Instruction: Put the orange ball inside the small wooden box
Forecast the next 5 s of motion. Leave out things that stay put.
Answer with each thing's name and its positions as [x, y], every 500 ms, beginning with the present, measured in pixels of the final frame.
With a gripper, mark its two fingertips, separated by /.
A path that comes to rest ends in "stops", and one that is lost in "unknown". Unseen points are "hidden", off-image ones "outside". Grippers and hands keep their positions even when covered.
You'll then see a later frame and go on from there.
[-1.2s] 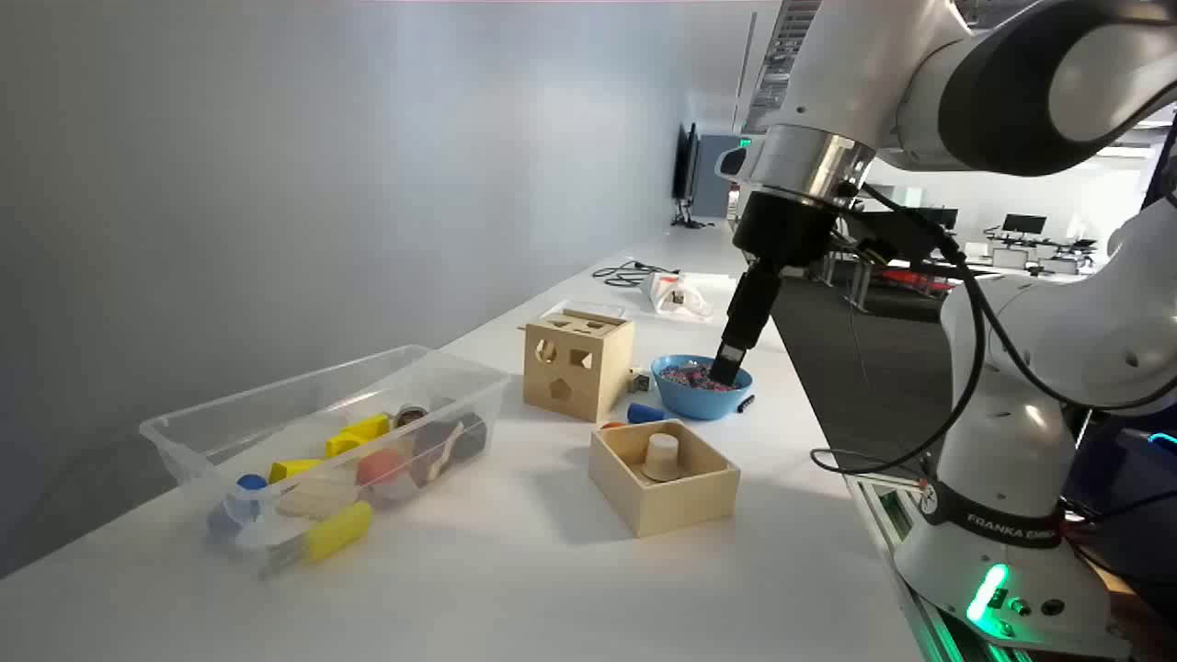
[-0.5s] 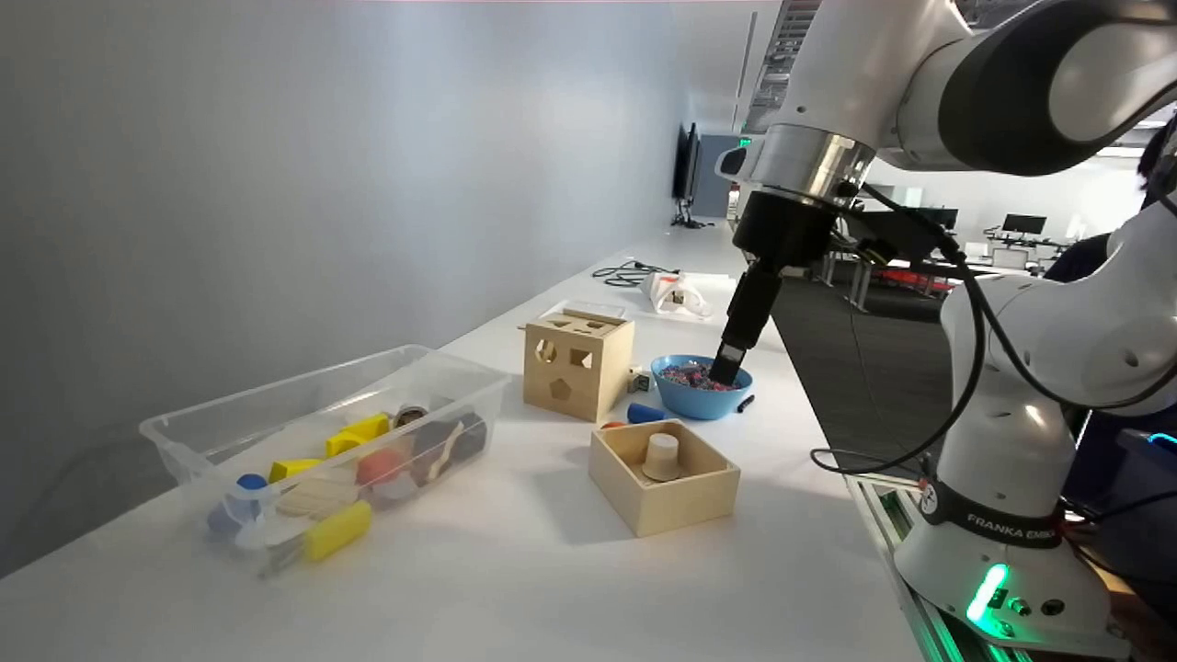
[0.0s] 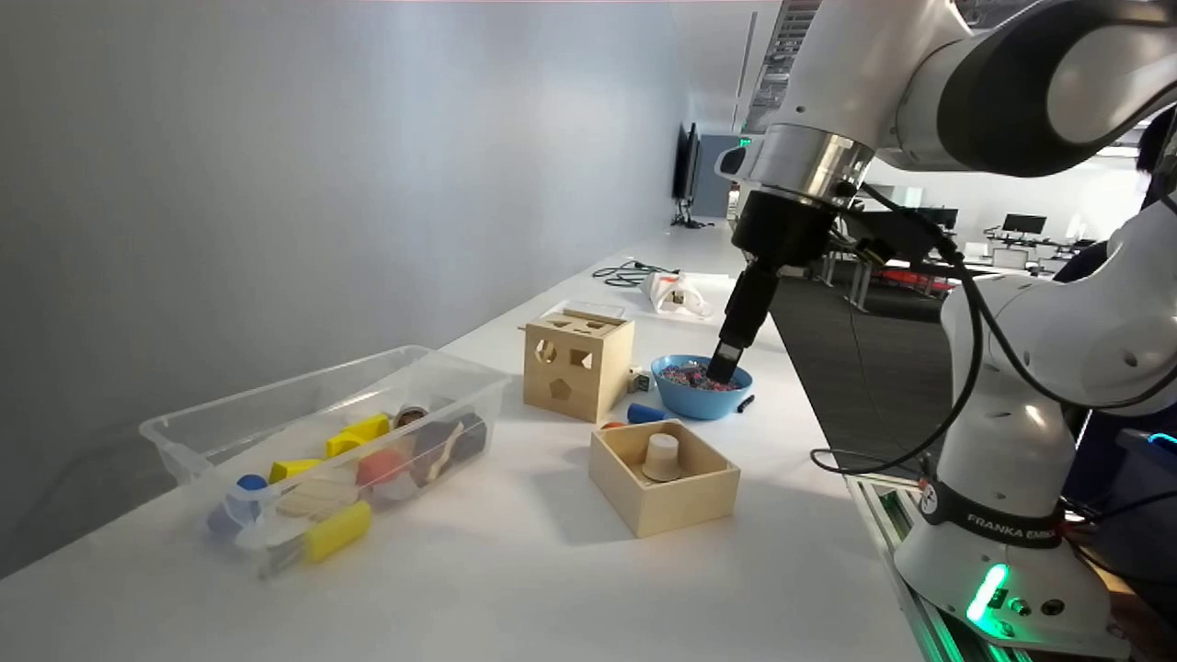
gripper: [723, 354]/[715, 377] [679, 344]/[642, 350] [680, 377]/[630, 379] [678, 378]/[628, 382] [653, 394]/[602, 392] [630, 423]/[574, 417] [638, 424]/[582, 419] [644, 429]/[589, 427] [649, 426]/[595, 427] [643, 431]/[591, 434] [629, 442]/[594, 444]

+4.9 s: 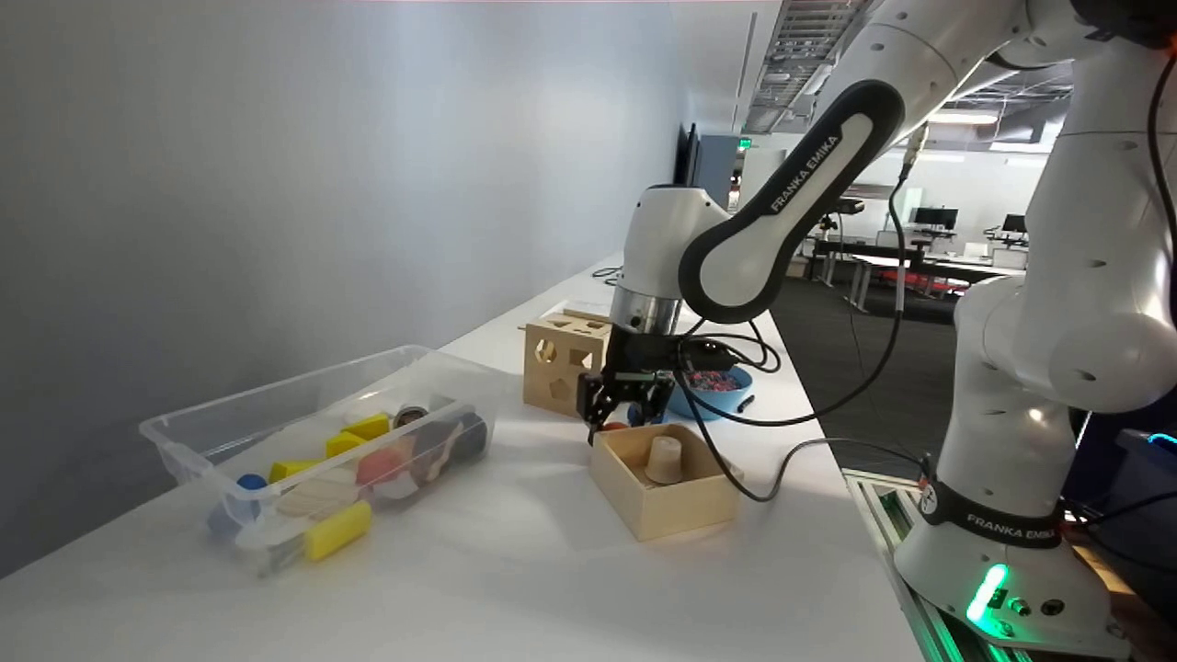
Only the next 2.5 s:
orange ball: [614, 440] [611, 426] [666, 386] [681, 403] [684, 432] [685, 462]
gripper: [631, 441]/[593, 443] [621, 431]/[589, 433] [669, 385]/[641, 395] [691, 401]/[664, 412] [681, 431]/[654, 443] [694, 450]/[661, 468]

